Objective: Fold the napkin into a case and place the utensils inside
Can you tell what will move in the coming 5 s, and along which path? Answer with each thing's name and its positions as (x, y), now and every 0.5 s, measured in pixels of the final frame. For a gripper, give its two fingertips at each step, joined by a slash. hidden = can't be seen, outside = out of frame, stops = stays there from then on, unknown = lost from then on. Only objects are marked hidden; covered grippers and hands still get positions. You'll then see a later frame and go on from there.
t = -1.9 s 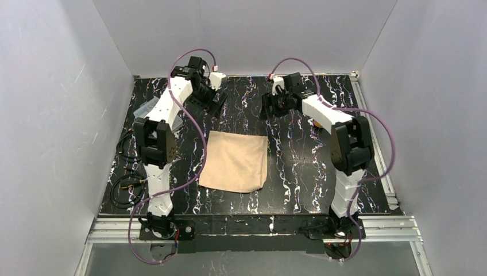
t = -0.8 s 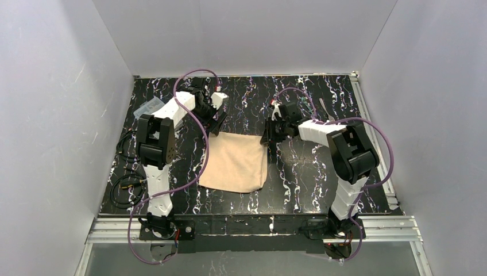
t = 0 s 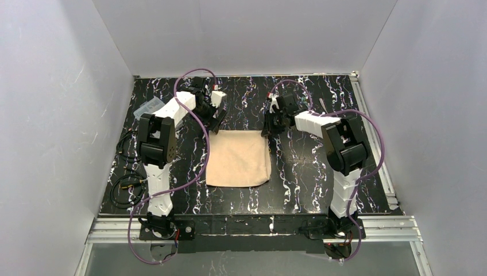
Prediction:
left gripper: (215, 133)/(210, 130) (222, 127)/(212, 124) (236, 145)/(223, 140) (258, 136)/(247, 132) (259, 144)/(248, 138) (263, 136)/(253, 132) (264, 135)/(256, 131) stops
right gripper: (263, 136)/(267, 135) (269, 134)/(278, 136) (272, 157)/(281, 161) (271, 159)/(280, 163) (271, 165)/(279, 169) (271, 170)/(278, 173) (269, 174)/(276, 177) (268, 175)/(275, 179) stops

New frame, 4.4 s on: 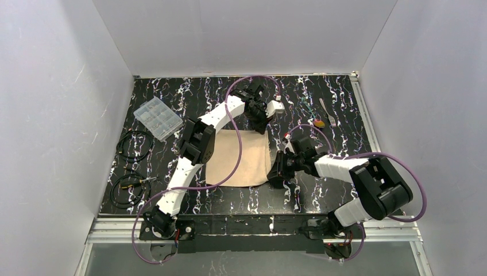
left gripper: (263, 133)/(259, 131) (264, 133)/(259, 130) (264, 132)/(259, 130) (265, 131)/(259, 129) (265, 131)/(259, 129) (264, 130)/(259, 128) (263, 130)/(258, 127) (263, 129)/(257, 127) (256, 130)/(249, 128) (237, 133)/(228, 133) (218, 144)/(206, 146)
right gripper: (268, 178)/(275, 181) (267, 176)/(274, 181) (266, 175)/(274, 181) (266, 174)/(274, 181) (267, 174)/(275, 180) (265, 176)/(273, 180) (266, 176)/(273, 179) (269, 174)/(274, 176) (269, 169)/(274, 171) (265, 156)/(272, 156) (261, 143)/(271, 142)

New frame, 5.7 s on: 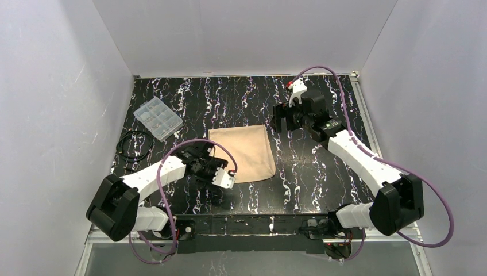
left gripper: (221, 181)/(210, 188) (221, 181)/(212, 188) (219, 181)/(213, 186) (218, 176)/(213, 180) (217, 173)/(212, 177) stops
right gripper: (273, 128)/(279, 133) (272, 132)/(281, 139) (258, 172)/(279, 176) (260, 181)/(279, 183) (259, 182)/(273, 184) (258, 179)/(269, 181) (259, 175)/(269, 178) (260, 174)/(270, 177) (261, 172)/(272, 176) (262, 171)/(274, 175) (263, 169)/(275, 174)

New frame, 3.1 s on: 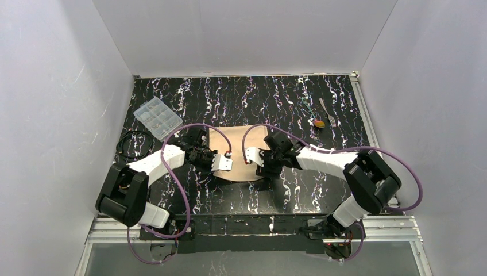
beige cloth napkin: (240, 154) (240, 155) (241, 156) (241, 158) (242, 159) (243, 160) (243, 161) (244, 162) stops
left gripper: (217, 171)/(212, 175) (217, 171)/(212, 175) (218, 171)/(212, 176) (218, 171)/(212, 177) (218, 172)/(212, 178) (219, 172)/(212, 179) (219, 172)/(212, 179) (220, 172)/(212, 180) (220, 171)/(210, 178) (218, 170)/(203, 174) (217, 172)/(198, 177)
right gripper: (259, 175)/(269, 178) (260, 173)/(270, 177) (261, 172)/(272, 175) (262, 170)/(274, 174) (263, 169)/(276, 173) (264, 168)/(278, 172) (265, 166)/(279, 171) (266, 165)/(281, 170) (268, 162)/(282, 169) (266, 155)/(278, 162) (261, 147)/(270, 148)

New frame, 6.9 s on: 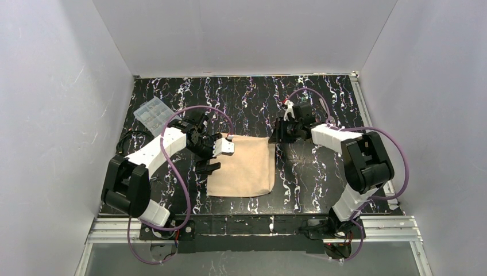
left gripper: (220, 165)/(199, 171) (219, 150)/(200, 159) (218, 146)/(200, 157) (218, 146)/(200, 156) (218, 142)/(202, 150) (219, 131)/(208, 132) (238, 145)/(227, 143) (244, 131)/(233, 131) (242, 132)/(233, 132) (239, 131)/(230, 132) (247, 152)/(235, 150)
right gripper: (269, 142)/(276, 143) (266, 142)/(273, 143) (266, 143)/(271, 143) (266, 141)/(271, 141) (268, 140)/(274, 140) (274, 146)/(279, 146) (275, 145)/(281, 146) (278, 147)/(283, 149) stops

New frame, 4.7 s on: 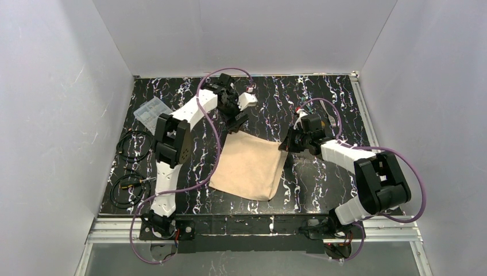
left gripper: (237, 130)/(228, 131) (255, 171)/(240, 166) (267, 187)/(250, 180) (273, 186)/(259, 179) (279, 185)/(268, 179) (278, 186)/(267, 180) (265, 182)/(249, 179) (239, 165)/(218, 166) (225, 169)/(209, 169) (220, 179)/(209, 179) (222, 181)/(213, 179)
right gripper: (279, 149)/(285, 150) (280, 149)/(285, 150) (282, 149)/(287, 150) (286, 148)/(291, 150) (289, 148)/(294, 150) (290, 149)/(295, 151) (288, 151)/(294, 153) (285, 146)/(294, 148) (274, 147)/(283, 151) (268, 158)/(279, 167) (268, 175)/(284, 184)

